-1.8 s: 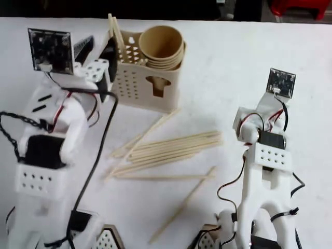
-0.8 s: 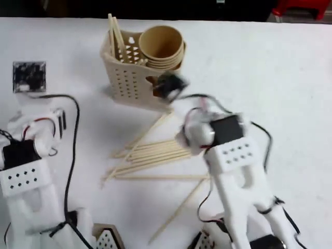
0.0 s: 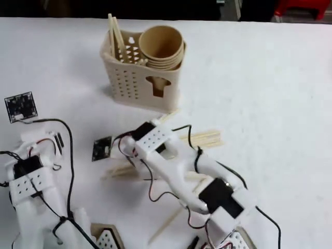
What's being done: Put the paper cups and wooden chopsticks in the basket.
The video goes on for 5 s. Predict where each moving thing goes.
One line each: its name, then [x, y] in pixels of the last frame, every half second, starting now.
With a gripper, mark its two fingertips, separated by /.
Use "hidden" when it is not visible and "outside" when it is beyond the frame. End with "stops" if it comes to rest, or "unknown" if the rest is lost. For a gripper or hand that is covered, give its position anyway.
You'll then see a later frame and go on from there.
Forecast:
wooden chopstick: [158, 160] [158, 158] [158, 157] [158, 151] [111, 65] [114, 26] [125, 51] [128, 69] [129, 72] stops
wooden chopstick: [134, 148] [130, 144] [129, 142] [124, 141] stops
left gripper: [46, 149]/[54, 146] [47, 150]/[56, 147] [46, 150]/[55, 147] [46, 149]/[55, 147] [46, 149]/[54, 147] [45, 149]/[54, 147] [46, 149]/[54, 147] [46, 149]/[54, 147] [49, 145]/[58, 143] [77, 137]/[86, 140] [130, 156]/[134, 168]
right gripper: [145, 168]/[151, 150] [147, 162]/[150, 153] [146, 159]/[148, 153] [148, 154]/[150, 147] [115, 74]/[121, 68] [109, 22]/[116, 19] [111, 26]/[123, 20] [129, 51]/[143, 43] [178, 91]/[191, 86] [224, 119]/[236, 118] [253, 123]/[265, 125]

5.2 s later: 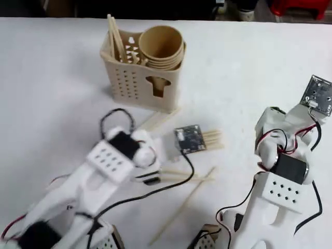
wooden chopstick: [165, 178] [163, 174] [160, 169] [158, 164] [149, 125] [133, 62] [119, 24] [110, 29] [114, 44] [119, 59] [122, 72]
wooden chopstick: [151, 169] [148, 168] [145, 168] [143, 167] [135, 170] stops
left gripper: [151, 164]/[154, 180] [155, 163]/[157, 175] [158, 161]/[160, 170] [161, 160]/[163, 165] [147, 123]/[150, 128] [131, 60]/[136, 63] [115, 20]/[123, 21] [105, 16]/[115, 15] [83, 56]/[93, 54] [60, 96]/[71, 94] [43, 130]/[55, 128]
right gripper: [265, 125]/[276, 128] [265, 125]/[277, 128] [266, 125]/[277, 129] [267, 125]/[278, 129] [267, 125]/[278, 129] [267, 125]/[278, 129] [267, 125]/[278, 129] [267, 125]/[278, 129] [247, 129]/[259, 130] [227, 132]/[239, 132] [202, 142]/[213, 138]

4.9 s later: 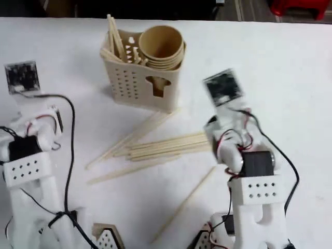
wooden chopstick: [134, 170] [134, 170] [134, 170] [136, 163] [132, 161] stops
wooden chopstick: [162, 148] [162, 148] [162, 148] [162, 148] [160, 153] [157, 143] [144, 102] [121, 31] [126, 41] [130, 55] [132, 72]
wooden chopstick: [174, 144] [174, 144] [174, 144] [174, 144] [172, 155] [169, 154] [168, 152] [170, 157] stops
wooden chopstick: [171, 147] [171, 147] [171, 147] [171, 147] [169, 158] [166, 164] [164, 168] [163, 172] stops
left gripper: [41, 128]/[54, 125] [50, 141]/[58, 140] [51, 144]/[58, 143] [51, 144]/[58, 143] [51, 145]/[59, 143] [51, 146]/[58, 144] [50, 146]/[57, 144] [49, 145]/[57, 144] [50, 146]/[57, 144] [50, 146]/[57, 144] [55, 142]/[62, 141]
right gripper: [212, 135]/[224, 133] [164, 168]/[170, 157] [146, 171]/[152, 156] [144, 165]/[149, 151] [144, 156]/[147, 148] [142, 142]/[145, 136] [129, 96]/[135, 90] [107, 16]/[116, 11] [111, 11]/[123, 5] [131, 33]/[145, 27] [177, 86]/[191, 80]

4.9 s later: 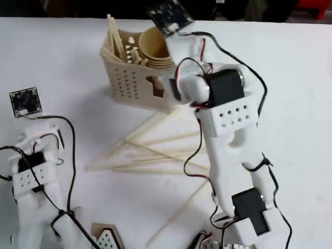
wooden chopstick: [178, 155] [178, 155] [178, 155] [178, 155] [176, 151] [174, 143] [160, 121] [143, 70] [152, 101] [162, 133] [162, 133]
wooden chopstick: [174, 150] [174, 150] [174, 150] [174, 150] [173, 148] [171, 142] [158, 123] [139, 74] [145, 111] [151, 148] [151, 148]
wooden chopstick: [170, 157] [170, 157] [170, 157] [170, 157] [170, 150] [169, 143] [157, 123] [139, 73] [130, 51] [122, 29] [127, 48]
left gripper: [50, 146]/[57, 144] [75, 126]/[83, 129] [129, 144]/[133, 159] [165, 145]/[166, 168] [172, 141]/[174, 157] [172, 138]/[174, 146] [155, 121]/[157, 128] [134, 74]/[138, 78] [122, 42]/[131, 44] [110, 10]/[125, 10] [79, 49]/[93, 49]
right gripper: [166, 83]/[179, 76] [223, 99]/[236, 98] [260, 108]/[272, 111] [276, 111]/[287, 116] [276, 111]/[287, 116] [276, 111]/[287, 116] [276, 111]/[287, 116] [276, 111]/[287, 116] [276, 111]/[287, 116] [276, 111]/[287, 116] [264, 112]/[276, 115]

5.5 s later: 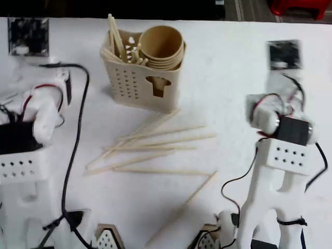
wooden chopstick: [171, 142] [171, 142] [171, 142] [171, 142] [169, 146] [164, 151] [150, 156] [138, 158] [134, 158] stops
wooden chopstick: [162, 133] [162, 133] [162, 133] [162, 133] [161, 137] [158, 139] [147, 120] [130, 83] [108, 25] [112, 18] [127, 52]
wooden chopstick: [142, 133] [142, 133] [142, 133] [142, 133] [144, 136] [144, 136] [135, 115] [119, 75] [101, 15] [108, 11] [121, 57]
left gripper: [47, 88]/[62, 87] [36, 140]/[50, 135] [41, 158]/[51, 154] stops
right gripper: [253, 112]/[265, 114] [169, 140]/[177, 131] [136, 161]/[144, 143] [138, 158]/[143, 138] [138, 152]/[142, 137] [136, 140]/[139, 133] [126, 117]/[130, 110] [110, 74]/[116, 68] [88, 9]/[99, 4] [99, 5]/[108, 1] [105, 11]/[120, 4]

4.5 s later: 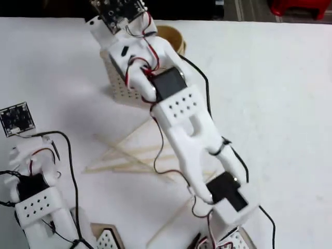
wooden chopstick: [130, 164] [130, 164] [130, 164] [130, 164] [130, 164] [130, 164] [130, 164] [131, 163] [131, 157] [122, 126] [86, 146]
wooden chopstick: [134, 158] [134, 158] [134, 158] [134, 158] [134, 158] [134, 158] [134, 158] [135, 159] [135, 154] [131, 117] [125, 49]
wooden chopstick: [112, 18] [127, 52] [128, 58] [130, 64] [131, 70] [131, 70] [131, 70] [131, 70] [131, 70] hidden hidden
wooden chopstick: [163, 172] [163, 172] [163, 172] [163, 172] [163, 172] [163, 172] [163, 172] [159, 163] [157, 150] [150, 104] [137, 31]
wooden chopstick: [108, 11] [121, 57] [122, 61] [123, 64] [123, 67] [123, 67] [123, 67] [123, 67] [123, 67] [123, 67] hidden
left gripper: [41, 158]/[51, 154] [41, 158]/[51, 154] [63, 160]/[71, 160] [84, 162]/[90, 167] [105, 164]/[109, 173] [143, 161]/[143, 182] [152, 150]/[152, 178] [153, 154]/[153, 168] [152, 148]/[153, 155] [142, 106]/[145, 112] [130, 36]/[136, 40]
right gripper: [99, 5]/[108, 1] [105, 11]/[120, 4] [150, 47]/[164, 43] [195, 83]/[208, 81] [240, 119]/[252, 120] [262, 120]/[274, 122] [266, 120]/[277, 123] stops

